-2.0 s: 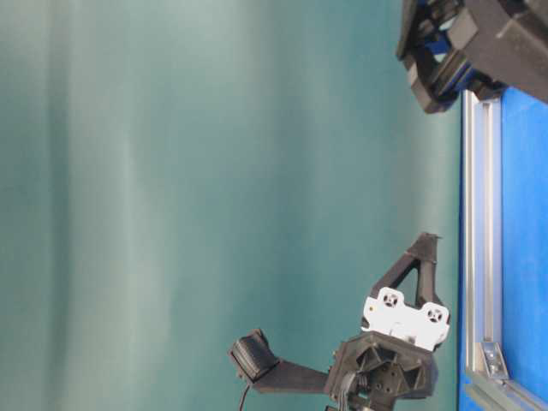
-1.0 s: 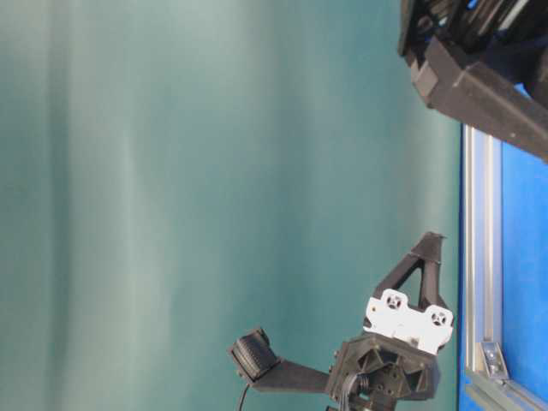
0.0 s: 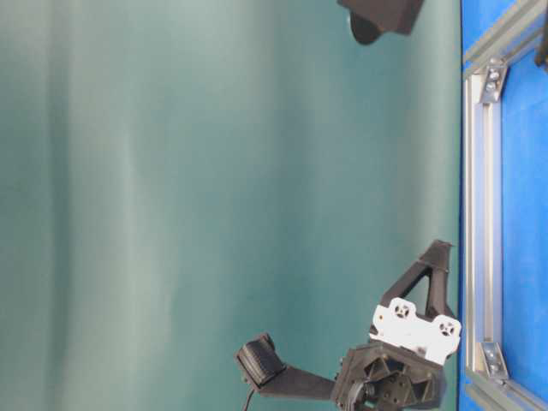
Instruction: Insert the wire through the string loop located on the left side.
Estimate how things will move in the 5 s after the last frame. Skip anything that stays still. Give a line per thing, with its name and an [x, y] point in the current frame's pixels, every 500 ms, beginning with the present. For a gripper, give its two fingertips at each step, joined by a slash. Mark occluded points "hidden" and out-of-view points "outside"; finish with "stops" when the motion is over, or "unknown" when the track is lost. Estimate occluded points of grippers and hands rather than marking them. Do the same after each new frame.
black wire with USB plug: hidden hidden hidden hidden hidden hidden hidden hidden hidden [540, 267] [544, 342]
right gripper: outside outside outside outside outside outside outside outside outside [543, 222]/[537, 228] [546, 287]/[544, 293]

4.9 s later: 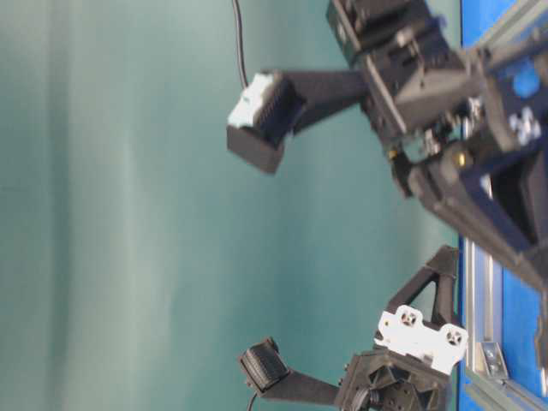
left gripper: [452, 248]/[450, 247] [452, 248]/[450, 247] [452, 248]/[450, 247] [452, 248]/[450, 247] [452, 248]/[450, 247] [452, 248]/[450, 247] [452, 248]/[450, 247] [452, 248]/[450, 247] [432, 284]/[429, 283] outside outside

